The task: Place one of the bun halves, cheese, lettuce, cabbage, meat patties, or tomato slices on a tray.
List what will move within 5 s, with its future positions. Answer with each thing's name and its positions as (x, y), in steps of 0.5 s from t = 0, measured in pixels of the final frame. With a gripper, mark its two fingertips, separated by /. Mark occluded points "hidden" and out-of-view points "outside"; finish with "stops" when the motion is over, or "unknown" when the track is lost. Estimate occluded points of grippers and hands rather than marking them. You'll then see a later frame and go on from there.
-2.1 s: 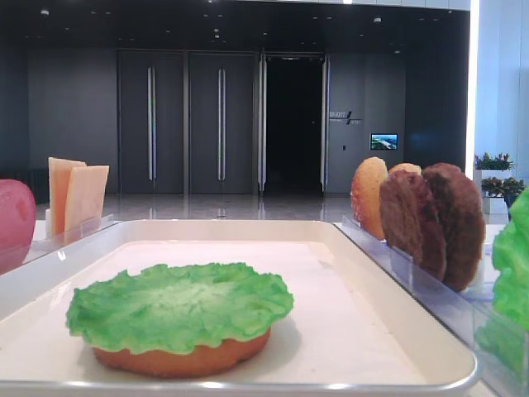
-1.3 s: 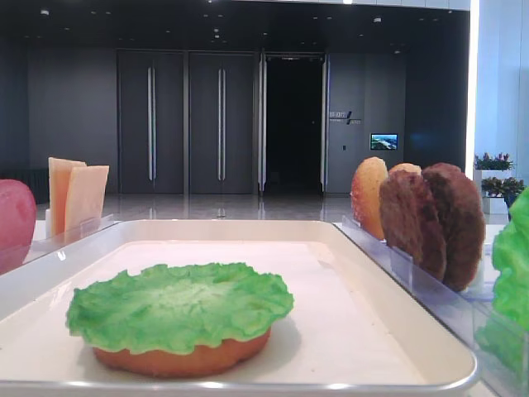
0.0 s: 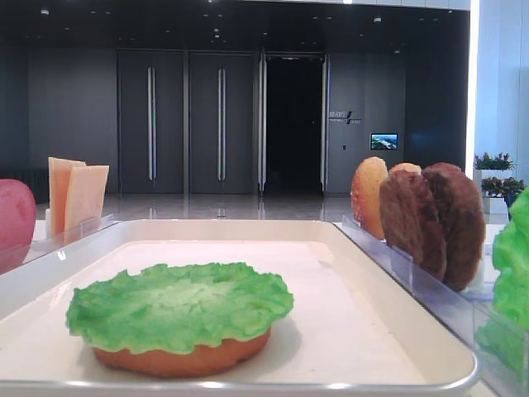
red tomato slice: (5, 229) (5, 229) (5, 229) (5, 229) (5, 229) (5, 229) (5, 229) (5, 229) (15, 184) (26, 138) (36, 91)
robot's left gripper: outside outside outside outside outside outside/(59, 141) outside/(55, 173) outside/(50, 217) outside/(23, 227) outside (32, 70)/(41, 69)

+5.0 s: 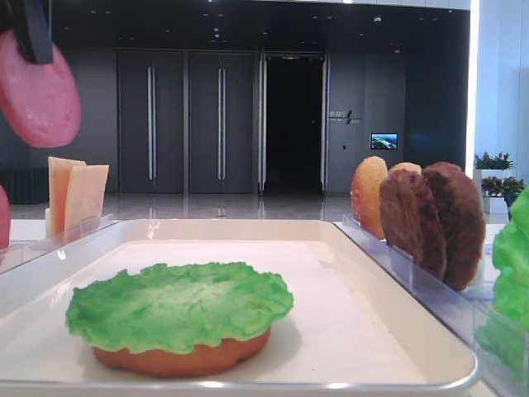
red tomato slice: (37, 88) (80, 93) (135, 155) (183, 212) (197, 220) (207, 226) (203, 245) (189, 262) (184, 274) (181, 282) (179, 289)
robot's left gripper: (37, 65)/(45, 63) (61, 81)/(69, 74) (156, 127)/(163, 119) (193, 205)/(200, 197) (199, 205)/(206, 197) (211, 202)/(217, 194) (209, 228)/(216, 220) (178, 259)/(229, 206) (170, 144)/(240, 54) (94, 101)/(163, 34) outside

